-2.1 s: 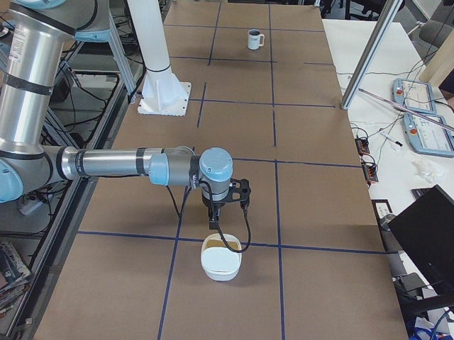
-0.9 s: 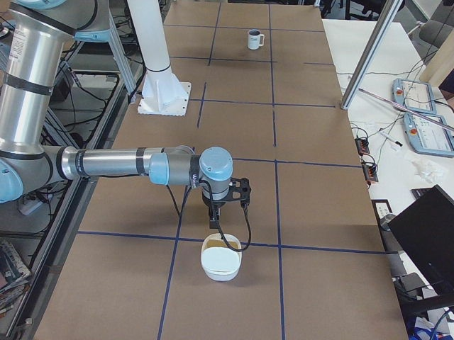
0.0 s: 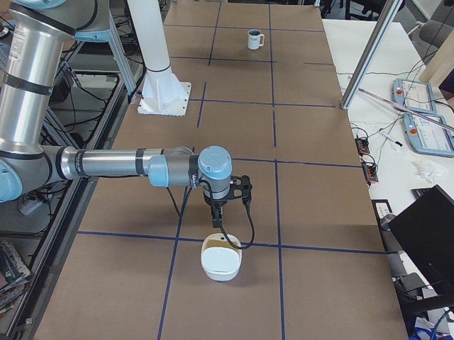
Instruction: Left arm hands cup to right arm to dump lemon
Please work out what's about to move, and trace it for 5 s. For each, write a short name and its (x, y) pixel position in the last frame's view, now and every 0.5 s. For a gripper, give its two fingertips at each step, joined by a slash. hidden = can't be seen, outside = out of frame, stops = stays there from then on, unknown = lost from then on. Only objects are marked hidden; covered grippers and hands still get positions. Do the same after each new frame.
white mug: (255, 40) (255, 40) (255, 40) (255, 40) (255, 40) (256, 39) (260, 38) (262, 39) (259, 46) (256, 53) (255, 57)
robot's left gripper: outside (249, 9)/(249, 14) (251, 23)/(251, 29) (251, 28)/(251, 34) (252, 30)/(253, 36) (254, 34)/(254, 35) (257, 31)/(257, 31) (259, 32)/(259, 32) (255, 39)/(255, 39) (252, 47)/(252, 47) (255, 50)/(255, 51)
robot's right gripper: (216, 198)/(217, 222) (217, 197)/(217, 220) (217, 196)/(218, 220) (217, 196)/(218, 220) (217, 196)/(218, 220) (218, 195)/(220, 218) (224, 185)/(229, 208) (243, 152)/(250, 173) (255, 120)/(263, 139) (257, 92)/(266, 108) (246, 72)/(254, 85)

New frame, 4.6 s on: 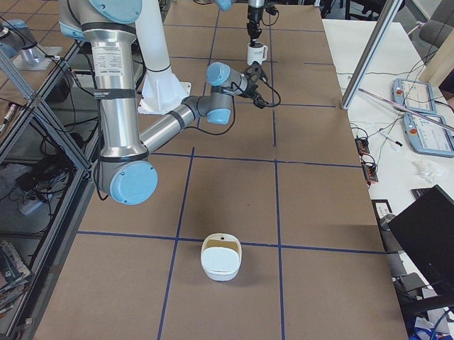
white mug: (256, 54) (254, 57) (253, 60) (251, 63) (247, 64) (244, 65) (241, 66) (240, 65) (238, 64) (238, 65) (239, 71)
robot's left gripper: (252, 47)/(252, 48) (255, 51)/(255, 51) (252, 53)/(252, 53) (246, 55)/(246, 55) (242, 57)/(242, 57) (239, 57)/(239, 57) (236, 57)/(236, 58) (234, 57)/(234, 57) (233, 56)/(233, 56) (231, 52)/(236, 57) (231, 40)/(239, 46)
robot's right gripper: (257, 89)/(266, 104) (243, 70)/(251, 83) (233, 62)/(240, 72) (232, 63)/(240, 72) (233, 62)/(240, 71) (233, 60)/(240, 70) (233, 61)/(241, 70) (234, 61)/(241, 71) (234, 64)/(241, 73) (235, 66)/(241, 74) (236, 68)/(242, 76)

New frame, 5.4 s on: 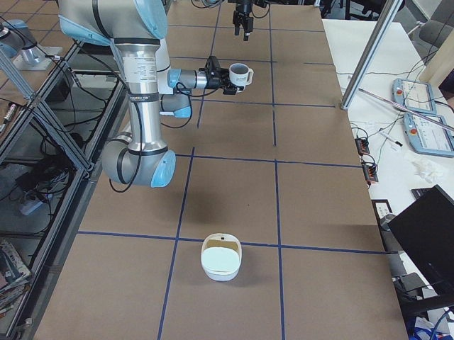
white mug: (240, 76) (237, 108) (234, 141) (230, 172) (227, 194) (224, 208) (223, 213) (222, 217) (221, 217) stops
yellow-green lemon: hidden hidden (232, 143) (228, 173) (224, 194) (222, 206) hidden hidden (219, 236) hidden hidden
robot's right gripper: (238, 77)/(243, 88) (238, 101)/(242, 116) (236, 133)/(239, 151) (233, 165)/(236, 186) (230, 186)/(232, 207) (227, 196)/(227, 215) (226, 203)/(224, 217) (226, 206)/(223, 213) (226, 209)/(222, 209) (226, 216)/(220, 212) (225, 219)/(220, 213)

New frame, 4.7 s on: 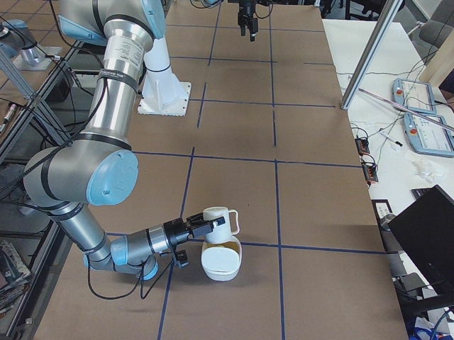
white mug: (219, 225) (220, 216) (222, 208) (225, 197) (233, 167) (241, 137) (250, 109) (258, 85) (253, 80) (250, 77) (250, 77)
robot's left gripper: (243, 38)/(252, 43) (244, 38)/(252, 43) (244, 38)/(252, 43) (244, 38)/(252, 43) (244, 38)/(252, 44) (244, 38)/(253, 43) (243, 36)/(250, 41) (244, 38)/(250, 43) (247, 45)/(254, 51) (246, 51)/(253, 59) (241, 59)/(248, 67)
robot's right gripper: (225, 219)/(220, 213) (225, 219)/(219, 213) (226, 211)/(220, 211) (229, 185)/(224, 194) (234, 154)/(231, 169) (243, 127)/(242, 145) (257, 98)/(257, 114) (259, 84)/(258, 96) (253, 79)/(253, 89) stops

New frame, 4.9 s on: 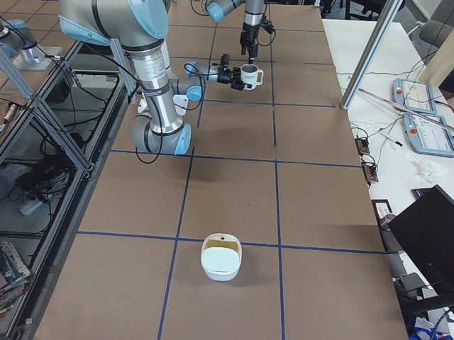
white mug: (250, 77) (250, 77) (250, 77) (250, 77) (250, 76) (254, 69) (264, 55) (267, 44) (267, 33) (256, 31) (253, 30)
robot's left gripper: (243, 57)/(249, 65) (240, 61)/(246, 69) (242, 66)/(246, 71) (244, 67)/(247, 72) (245, 69)/(245, 70) (248, 64)/(248, 65) (258, 49)/(259, 49) (270, 35)/(270, 35) (264, 27)/(264, 28) (255, 26)/(255, 27) (251, 25)/(251, 25)
robot's right gripper: (252, 78)/(252, 87) (252, 77)/(252, 86) (252, 78)/(252, 87) (252, 77)/(252, 87) (252, 77)/(252, 87) (251, 80)/(251, 91) (251, 84)/(252, 94) (252, 85)/(254, 95) (258, 95)/(262, 106) (265, 110)/(271, 123) (264, 127)/(271, 144)

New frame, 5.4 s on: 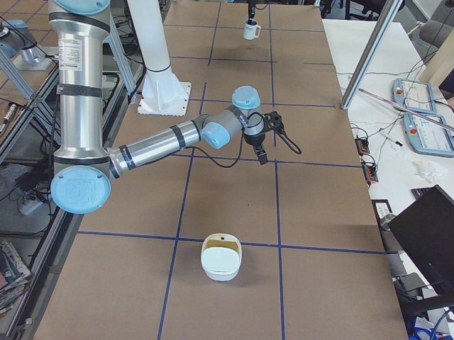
robot's left gripper: (249, 25)/(249, 26) (249, 27)/(249, 27) (248, 32)/(248, 32) (249, 27)/(250, 30) (250, 8)/(251, 12) outside outside outside outside stops
robot's right gripper: (255, 146)/(263, 163) (253, 146)/(260, 164) (254, 144)/(261, 162) (256, 143)/(263, 160) (257, 149)/(265, 167) (251, 169)/(257, 189) (229, 194)/(232, 216) (219, 207)/(220, 231) (218, 207)/(219, 231) (221, 205)/(221, 230) (223, 203)/(224, 228)

